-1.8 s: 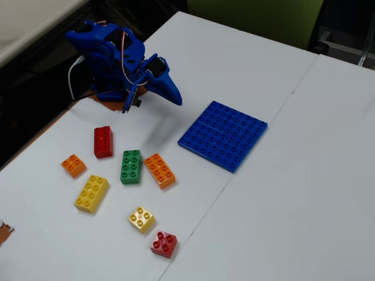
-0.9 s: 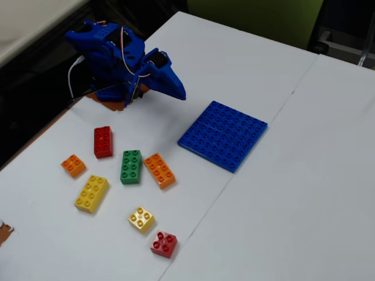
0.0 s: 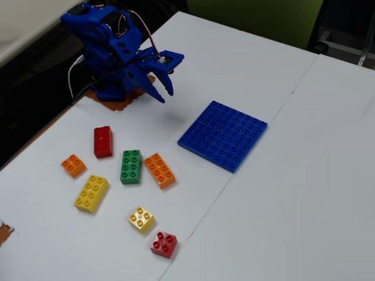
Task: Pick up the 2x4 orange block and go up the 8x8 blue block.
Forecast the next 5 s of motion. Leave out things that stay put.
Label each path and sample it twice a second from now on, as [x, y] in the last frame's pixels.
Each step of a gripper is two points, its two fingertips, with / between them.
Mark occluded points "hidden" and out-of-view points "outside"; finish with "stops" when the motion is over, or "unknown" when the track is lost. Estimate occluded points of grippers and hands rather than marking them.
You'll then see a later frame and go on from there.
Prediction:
orange 2x4 block: [160, 170] [160, 170] [160, 170] [160, 170] [158, 169] [153, 153] [172, 85] [200, 26] [232, 56] [226, 92] [220, 107]
gripper: [166, 104]/[172, 98] [161, 125]/[172, 120] [151, 155]/[169, 148] [150, 177]/[169, 167] [151, 179]/[166, 172] [146, 158]/[160, 152] [146, 93]/[160, 85] [194, 37]/[207, 25] [229, 66]/[241, 54] [218, 102]/[228, 92] [215, 116]/[225, 107]

